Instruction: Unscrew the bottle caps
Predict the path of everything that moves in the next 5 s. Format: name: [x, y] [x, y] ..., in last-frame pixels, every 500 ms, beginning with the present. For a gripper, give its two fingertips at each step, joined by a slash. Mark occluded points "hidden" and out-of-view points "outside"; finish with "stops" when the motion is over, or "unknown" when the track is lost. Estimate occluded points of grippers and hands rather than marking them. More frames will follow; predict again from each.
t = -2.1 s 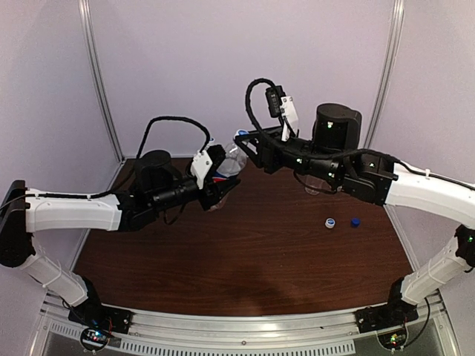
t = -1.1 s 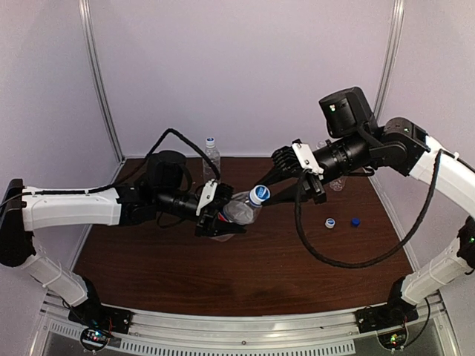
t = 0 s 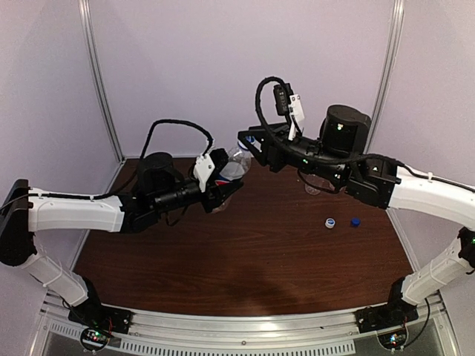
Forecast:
Pepsi-labelled plastic bottle: [231, 177] [230, 177] [237, 212] [237, 207] [227, 179] [228, 176] [232, 179] [240, 210] [240, 203] [236, 187] [234, 179]
white and blue bottle cap: [246, 142] [246, 140] [256, 191] [255, 184] [238, 144] [238, 140] [242, 145] [258, 194] [259, 182] [252, 159] [248, 146]
left gripper: [243, 183]/[225, 171] [243, 184]/[225, 172] [250, 226]/[233, 209] [249, 220]/[232, 204] [242, 184]/[223, 174] [242, 181]/[223, 171] [246, 186]/[227, 175] [252, 224]/[234, 207] [252, 215]/[234, 200] [249, 196]/[230, 183] [247, 186]/[228, 175]
right gripper: [238, 134]/[250, 131] [238, 142]/[248, 136] [252, 204]/[248, 183] [252, 224]/[244, 175] [240, 147]/[258, 131] [229, 139]/[244, 131] [232, 149]/[243, 138] [251, 207]/[249, 181] [242, 203]/[245, 155] [238, 167]/[250, 142] [236, 150]/[251, 139]

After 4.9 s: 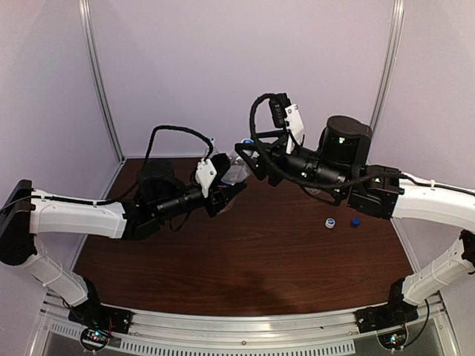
Pepsi-labelled plastic bottle: [233, 178] [235, 181] [246, 215] [245, 220] [246, 222] [243, 213] [228, 185] [220, 177] [213, 169] [212, 170] [222, 179]
white and blue bottle cap: [247, 145] [249, 152] [268, 202] [266, 208] [270, 204] [280, 155] [286, 160] hidden hidden [298, 228] [298, 228]
left gripper: [246, 185]/[227, 174] [248, 190]/[229, 178] [257, 227]/[240, 212] [255, 234]/[239, 217] [256, 235]/[239, 219] [253, 225]/[236, 209] [238, 195]/[220, 183] [232, 186]/[213, 174] [225, 176]/[206, 166] [225, 177]/[205, 166] [236, 190]/[216, 177]
right gripper: [235, 147]/[252, 137] [239, 157]/[248, 145] [264, 214]/[257, 195] [261, 220]/[255, 201] [265, 214]/[259, 196] [272, 162]/[274, 148] [280, 172]/[288, 164] [286, 201]/[290, 192] [292, 230]/[293, 220] [291, 222]/[285, 209] [270, 177]/[274, 146]

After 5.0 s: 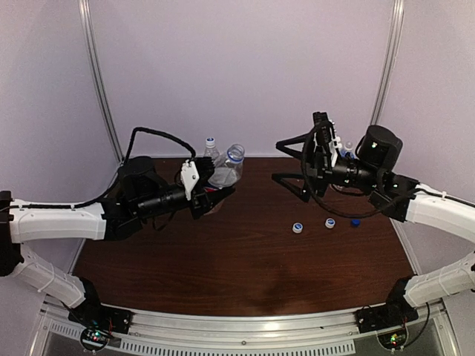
Pepsi-labelled plastic bottle: [222, 179] [230, 188] [245, 171] [262, 162] [278, 170] stops
left gripper: [235, 189]/[215, 177] [243, 201]/[224, 187] [241, 198]/[223, 172] [232, 188]/[213, 157] [217, 171]/[193, 147] [217, 174]/[196, 149] [220, 177]/[199, 151] [216, 179]/[198, 158] [221, 163]/[200, 156] [220, 158]/[200, 155] [221, 156]/[203, 154]
right gripper: [272, 177]/[276, 145] [239, 180]/[238, 153] [246, 149]/[250, 133] [257, 132]/[265, 125] [272, 142]/[280, 138] [277, 141]/[286, 137] [268, 143]/[287, 146] [271, 113]/[293, 119] [278, 104]/[299, 110] [283, 100]/[304, 106] [286, 100]/[307, 105]

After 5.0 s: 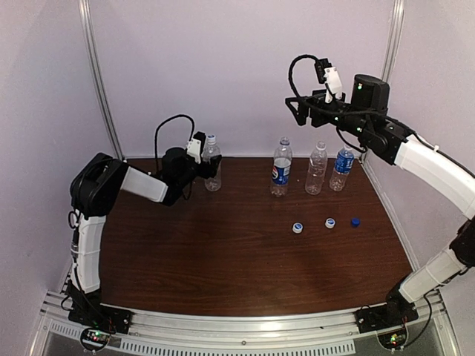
clear unlabelled plastic bottle: [212, 165] [216, 167] [236, 157] [237, 168] [237, 173] [237, 168] [238, 173] [239, 181] [240, 190] [235, 178] [230, 162]
white and blue bottle cap: [211, 139] [215, 142] [237, 128] [241, 139] [243, 141] [249, 137] [252, 143] [256, 153] [259, 163] [251, 148] [241, 128]
left gripper: [221, 156]/[203, 154] [224, 157]/[208, 154] [245, 153]/[229, 135] [246, 166]/[230, 146] [249, 178]/[231, 150] [248, 179]/[230, 157] [248, 187]/[230, 167] [248, 197]/[231, 176] [249, 208]/[231, 186] [246, 194]/[227, 175] [242, 176]/[222, 161]
right gripper: [286, 100]/[307, 105] [291, 99]/[312, 102] [243, 132]/[263, 113] [233, 142]/[240, 131] [231, 140]/[239, 133] [234, 133]/[243, 124] [240, 142]/[247, 130] [247, 158]/[252, 143] [254, 174]/[256, 155] [250, 159]/[258, 141] [243, 137]/[260, 123]

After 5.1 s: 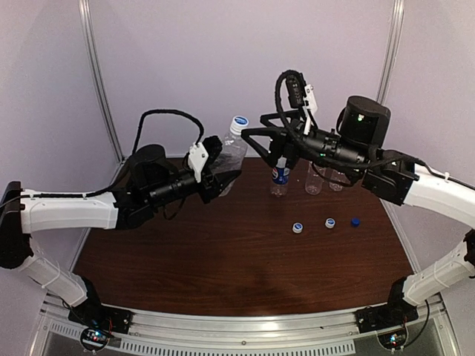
clear unlabelled plastic bottle: [229, 159] [233, 169] [240, 189] [241, 200] [236, 174] [238, 169] [239, 167] [242, 185] [245, 212] stops
white and blue bottle cap: [239, 124] [246, 140] [261, 167] [260, 181] [251, 143] [253, 138] [256, 137] [261, 161] [266, 199] [267, 206] [267, 201]
left gripper: [241, 172]/[220, 158] [244, 182]/[224, 167] [250, 204]/[231, 185] [249, 216]/[231, 195] [247, 187]/[226, 172] [248, 180]/[228, 166] [248, 177]/[230, 163] [252, 197]/[234, 181] [254, 227]/[237, 208] stops
right gripper: [241, 133]/[260, 119] [240, 137]/[255, 125] [256, 174]/[258, 156] [260, 206]/[250, 161] [246, 147]/[259, 124] [244, 132]/[259, 122] [243, 128]/[258, 123] [249, 163]/[254, 151] [258, 213]/[250, 193] [260, 219]/[251, 199] [259, 216]/[249, 191]

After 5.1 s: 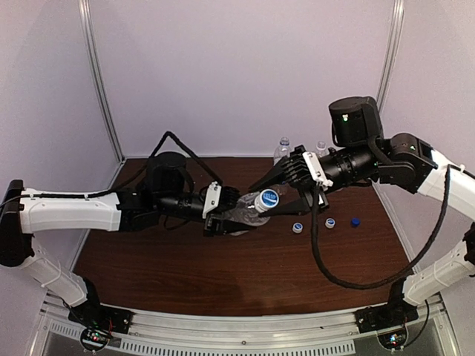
clear unlabelled plastic bottle: [246, 212] [248, 199] [242, 170] [240, 164] [240, 165] [244, 214] [210, 170] [192, 154] [194, 158] [203, 166] [215, 176]
white and blue bottle cap: [267, 200] [267, 184] [260, 144] [257, 136] [257, 138] [285, 197] [271, 169] [255, 218] [250, 233] stops
left gripper: [256, 228]/[238, 208] [256, 215]/[238, 196] [253, 182]/[233, 167] [249, 174]/[231, 160] [249, 176]/[232, 162] [241, 225]/[237, 208] [216, 179]/[201, 164] [201, 163]/[184, 149] [205, 168]/[186, 154] [214, 178]/[194, 162] [225, 189]/[204, 172]
right gripper: [259, 215]/[249, 189] [253, 214]/[246, 159] [251, 147]/[265, 123] [243, 142]/[261, 128] [246, 142]/[257, 130] [281, 208]/[275, 188] [265, 175]/[270, 162] [250, 222]/[256, 213] [244, 212]/[250, 196] [241, 179]/[249, 153] [238, 147]/[248, 116]

